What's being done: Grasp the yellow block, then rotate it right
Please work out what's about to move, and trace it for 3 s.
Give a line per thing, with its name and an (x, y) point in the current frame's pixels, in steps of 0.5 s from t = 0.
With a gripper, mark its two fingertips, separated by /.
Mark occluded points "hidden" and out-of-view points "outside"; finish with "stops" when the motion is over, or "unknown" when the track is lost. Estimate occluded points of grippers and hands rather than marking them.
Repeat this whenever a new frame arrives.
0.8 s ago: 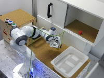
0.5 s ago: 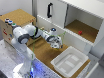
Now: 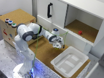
gripper: (60, 46)/(54, 46) (60, 46)/(55, 45) (59, 45)/(57, 45) (60, 45)/(58, 45) (61, 45)/(59, 44) (60, 47)/(60, 46) (59, 47)/(60, 45)

